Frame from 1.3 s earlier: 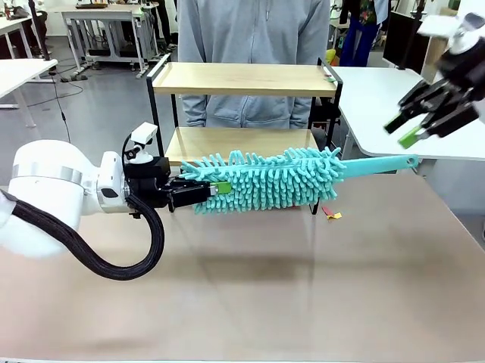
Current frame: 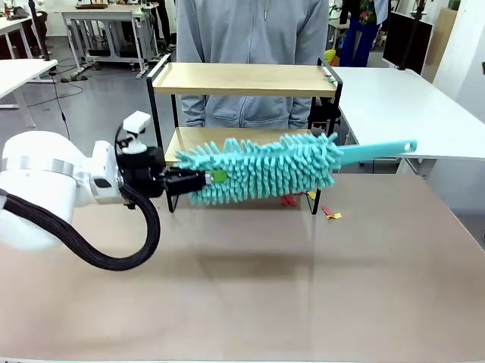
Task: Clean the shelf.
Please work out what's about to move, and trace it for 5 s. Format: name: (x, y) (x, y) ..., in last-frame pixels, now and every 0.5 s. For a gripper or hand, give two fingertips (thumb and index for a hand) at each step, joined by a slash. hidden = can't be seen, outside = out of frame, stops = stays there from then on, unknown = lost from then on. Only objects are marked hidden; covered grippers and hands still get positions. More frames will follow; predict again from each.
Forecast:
turquoise microfiber duster: (284, 166) (187, 73) (88, 20) (31, 39) (44, 73) (56, 106) (59, 121) (58, 122) (60, 120) (62, 121) (65, 122)
human hand: outside outside outside outside outside outside outside outside (89, 94)/(101, 110) (96, 97)/(107, 108) (98, 97)/(109, 108)
robot's left gripper: (227, 169)/(228, 166) (151, 49)/(151, 47) (31, 21)/(28, 21) outside (12, 90)/(5, 90) (48, 127)/(41, 127) (47, 130)/(40, 130) (47, 130)/(41, 130) (47, 129)/(41, 129) (58, 129)/(29, 129) (53, 109)/(27, 110)

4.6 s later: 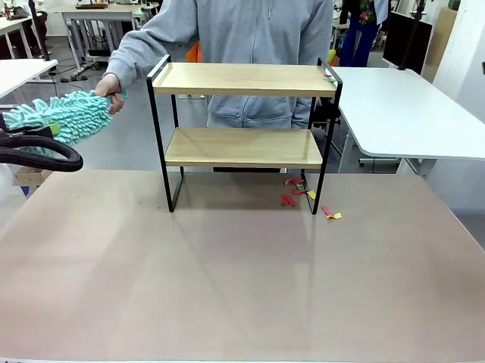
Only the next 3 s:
turquoise microfiber duster: (62, 121) (66, 123) (70, 124) (74, 122) (70, 119) (99, 145) hidden
human hand: (96, 97)/(107, 108) (99, 97)/(109, 107) (104, 97)/(114, 108) (108, 97)/(117, 108) (107, 96)/(116, 107) (118, 123)/(123, 126) outside
robot's left gripper: (61, 129)/(29, 128) (43, 96)/(14, 100) outside outside outside stops

